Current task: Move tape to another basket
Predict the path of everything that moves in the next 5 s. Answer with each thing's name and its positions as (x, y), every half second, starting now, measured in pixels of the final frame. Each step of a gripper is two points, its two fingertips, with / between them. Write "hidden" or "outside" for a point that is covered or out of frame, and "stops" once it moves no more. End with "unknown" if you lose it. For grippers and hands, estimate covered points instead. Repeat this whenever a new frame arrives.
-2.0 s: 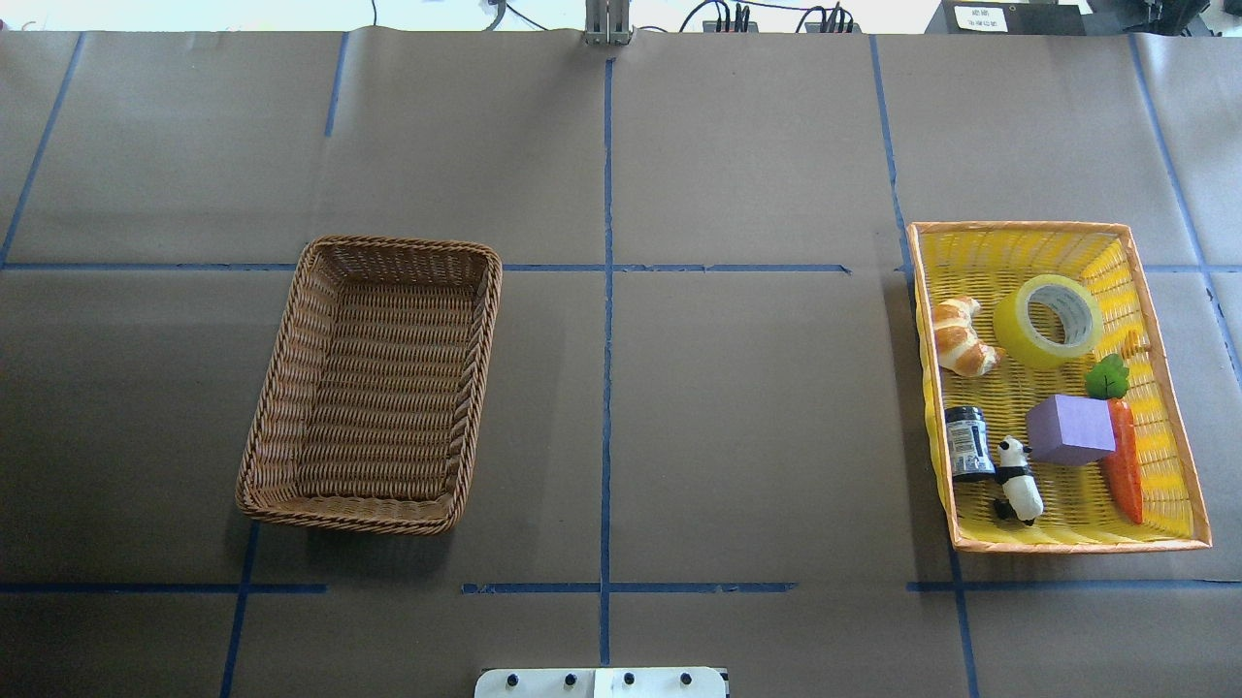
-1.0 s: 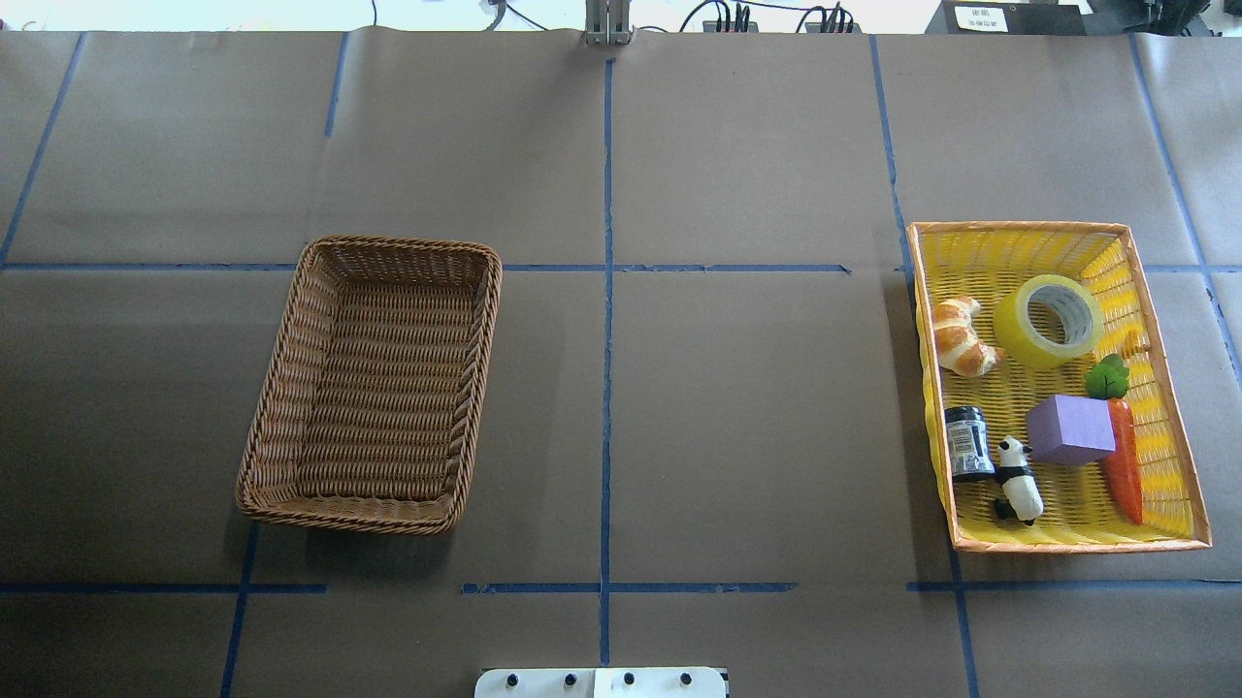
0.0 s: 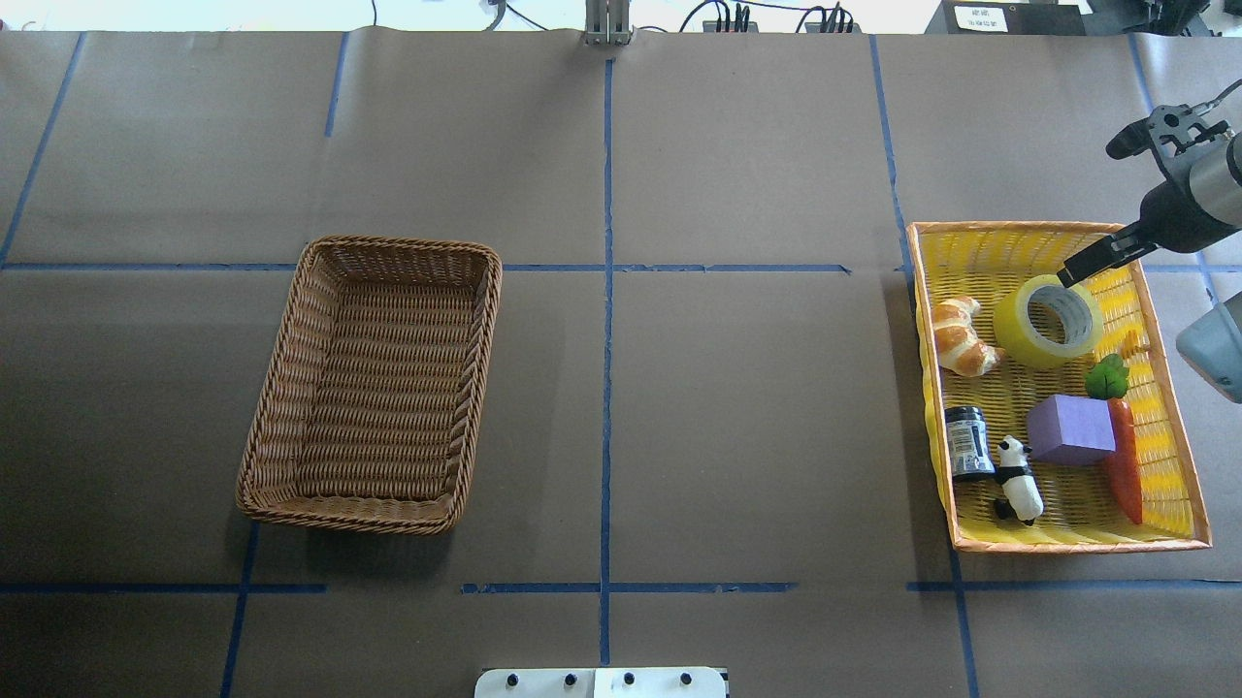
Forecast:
yellow tape roll: (1048, 322) (1048, 322) (1048, 322) (1045, 322) (1038, 316) (1038, 295) (1008, 271) (935, 248) (861, 261) (791, 278) (740, 304)
robot's left gripper: outside outside outside outside outside outside outside outside outside/(50, 246) (158, 256)/(210, 252) (292, 296)/(339, 274)
robot's right gripper: (1060, 281)/(1117, 256) (1047, 308)/(1102, 284) (1042, 323)/(1097, 299) (1042, 317)/(1070, 304) (1053, 311)/(1064, 306) (1057, 294)/(1069, 291) (1026, 273)/(1040, 271) (953, 253)/(966, 253) (879, 271)/(893, 272) (809, 290)/(821, 293) (754, 318)/(764, 322)

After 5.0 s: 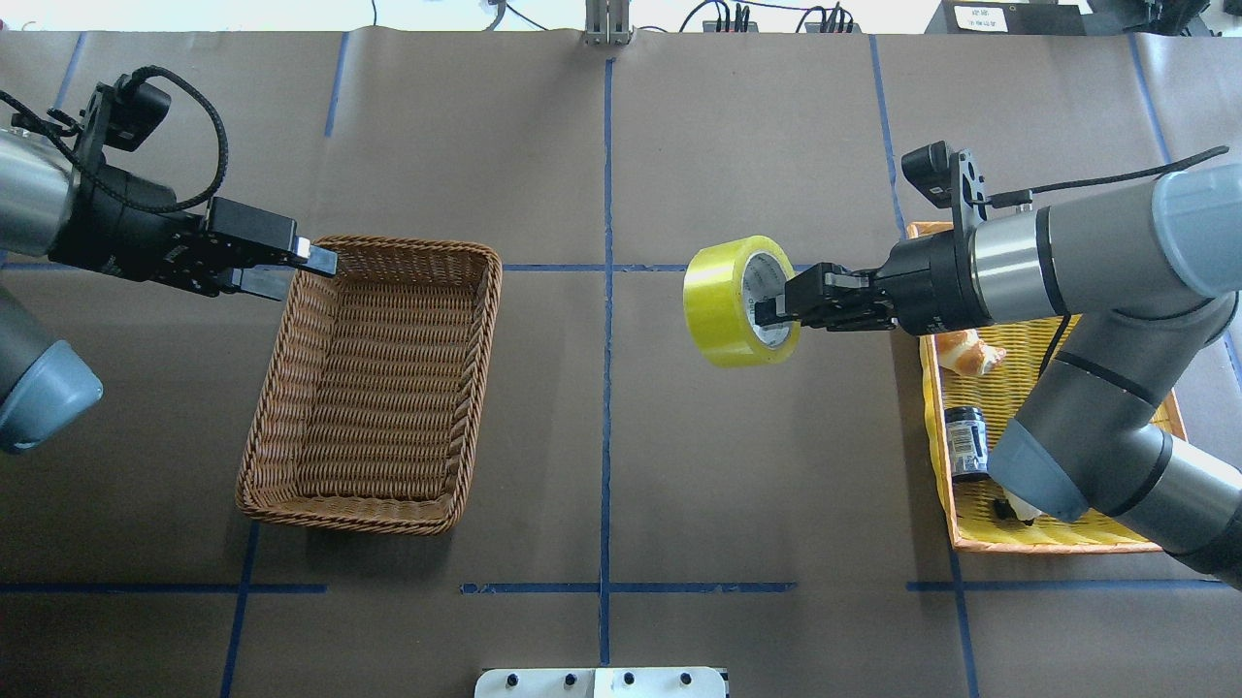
yellow tape roll: (741, 301) (721, 354) (714, 415) (686, 444) (659, 466) (641, 475) (637, 475) (635, 476) (631, 479) (628, 483) (625, 488)
robot's left gripper: (287, 293)/(334, 271) (370, 339)/(410, 309) (436, 333)/(446, 271) (491, 364)/(481, 282) (549, 430)/(544, 351) (570, 454)/(566, 376) (597, 481)/(593, 401) (632, 504)/(628, 424) (644, 507)/(640, 425) (645, 507)/(640, 425) (653, 483)/(649, 420)
robot's right gripper: (756, 316)/(767, 320) (727, 368)/(734, 371) (715, 421)/(720, 422) (689, 447)/(691, 448) (654, 471)/(656, 471) (637, 478)/(640, 479) (634, 477)/(636, 477) (633, 477)/(636, 478) (630, 480)/(633, 481) (625, 484)/(627, 486) (623, 488)/(626, 489)

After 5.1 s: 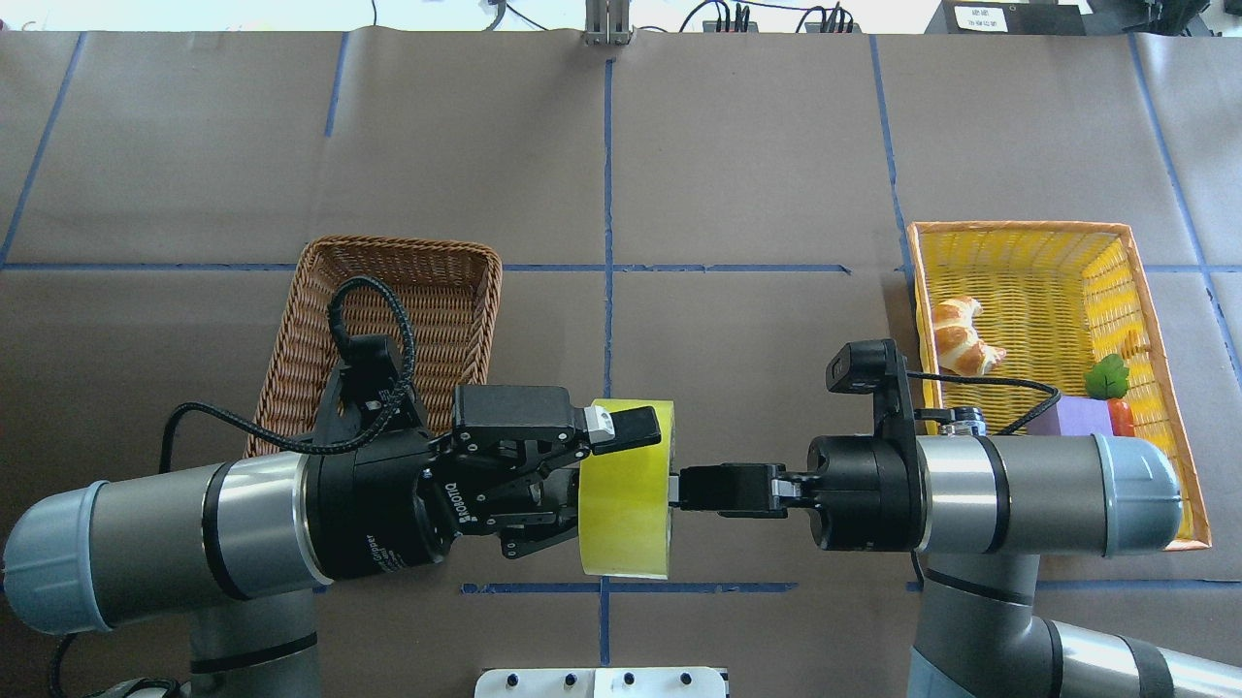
yellow tape roll: (625, 489) (632, 499) (628, 499) (622, 498) (603, 476) (567, 449) (515, 409) (449, 365) (400, 361) (374, 379) (374, 401)
robot's left gripper: (658, 476)/(654, 423) (665, 458)/(664, 439) (664, 457)/(663, 439) (656, 455)/(654, 436) (638, 437)/(635, 418) (597, 397)/(596, 381) (561, 404)/(568, 395) (490, 353)/(502, 347) (442, 360)/(456, 358) (412, 383)/(427, 383) (407, 406)/(422, 406)
robot's right gripper: (623, 489)/(625, 490) (609, 492)/(612, 493) (616, 486)/(625, 491) (632, 483)/(640, 488) (680, 492)/(682, 496) (709, 441)/(730, 451) (772, 319)/(820, 344) (828, 300)/(892, 312) (907, 297)/(978, 293) (1044, 265)/(1116, 241) (1161, 268)/(1227, 234)

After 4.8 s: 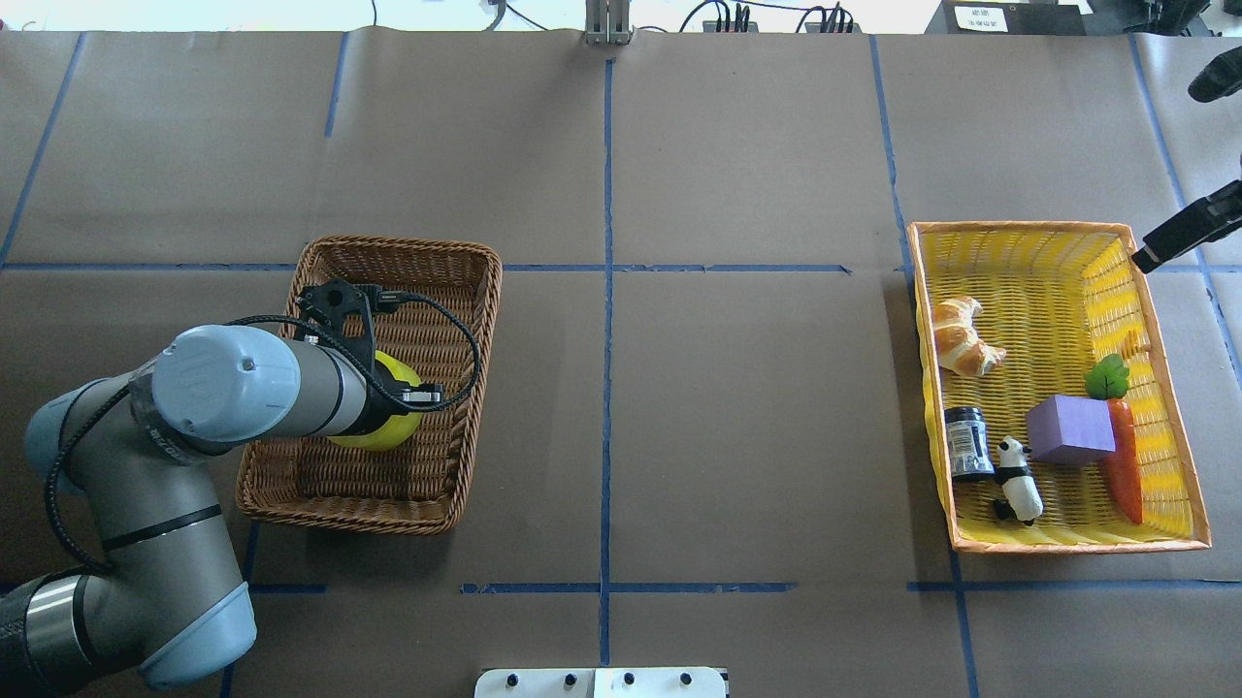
robot's left gripper: (409, 402)/(424, 402) (388, 403)/(421, 409) (303, 350)/(376, 374) (80, 290)/(151, 320) outside outside outside stops
robot's right gripper: (1134, 266)/(1202, 234) (1182, 270)/outside outside outside outside stops

